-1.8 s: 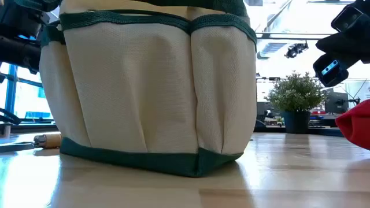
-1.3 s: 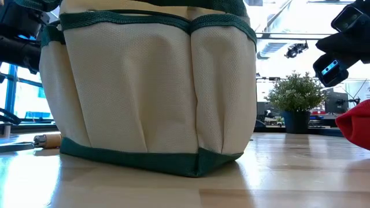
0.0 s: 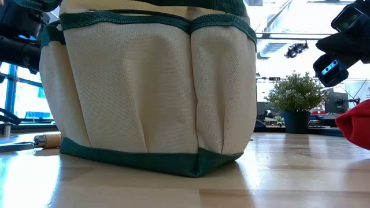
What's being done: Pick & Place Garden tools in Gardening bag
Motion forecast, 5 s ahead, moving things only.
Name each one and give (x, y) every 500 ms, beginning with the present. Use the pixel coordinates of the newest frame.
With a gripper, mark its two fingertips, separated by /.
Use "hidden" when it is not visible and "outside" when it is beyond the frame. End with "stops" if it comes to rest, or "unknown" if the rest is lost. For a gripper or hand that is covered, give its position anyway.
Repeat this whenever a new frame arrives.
right gripper: (316, 45)/(318, 42) (316, 45)/(318, 42) (315, 45)/(318, 41) (308, 30)/(312, 25) (301, 16)/(305, 11) (296, 5)/(298, 2) (299, 8)/(301, 5) (298, 18)/(300, 16) (301, 23)/(303, 21) (306, 27)/(312, 17) (306, 34)/(325, 1)

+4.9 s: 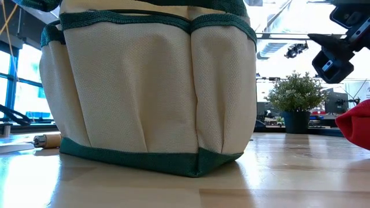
right gripper: (307, 35)/(327, 1) (301, 30)/(319, 0) (295, 29)/(311, 1) (290, 35)/(301, 5) (290, 37)/(301, 7) (289, 39)/(300, 10) (289, 43)/(299, 15) (288, 47)/(297, 19) (291, 43)/(302, 14) (292, 55)/(303, 27) (290, 62)/(302, 33)

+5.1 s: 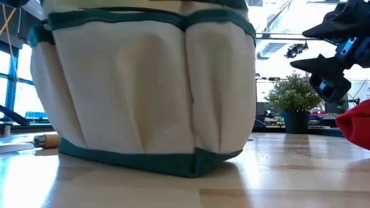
beige and green gardening bag: (146, 82) (119, 81) (92, 81) stops
red gardening glove: (358, 124) (358, 124) (358, 124) (358, 124) (358, 124) (358, 124) (358, 124) (358, 124) (358, 124) (361, 128) (367, 136)
right gripper: (290, 64)/(302, 34) (287, 64)/(299, 34) (284, 65)/(297, 35) (284, 65)/(297, 36) (298, 29)/(315, 2) outside outside outside outside (369, 111)/(369, 104) (369, 128)/(369, 123)

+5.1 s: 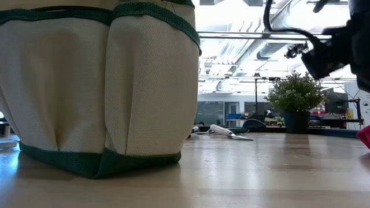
beige and green gardening bag: (92, 81) (92, 81) (92, 81) (92, 81) (92, 81) (92, 81) (92, 81) (92, 81) (116, 81) (146, 80) (176, 80)
red gardening glove: (367, 136) hidden hidden hidden (360, 10) hidden hidden hidden hidden hidden hidden

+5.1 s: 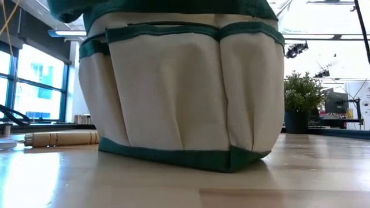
beige and green gardening bag: (182, 80) (199, 80) (221, 82) (251, 85) (280, 88) (299, 84) (299, 84) (302, 84) stops
red gardening glove: hidden hidden hidden hidden (217, 36) (221, 25) hidden hidden hidden hidden hidden
right gripper: outside outside outside outside (242, 55)/(250, 55) (249, 43)/(258, 43) (257, 52)/(272, 52) (266, 42)/(288, 40) outside outside outside

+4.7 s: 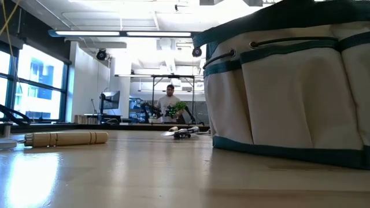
left gripper: outside outside outside outside outside outside outside outside outside (50, 45)/(58, 49) (38, 36)/(51, 43)

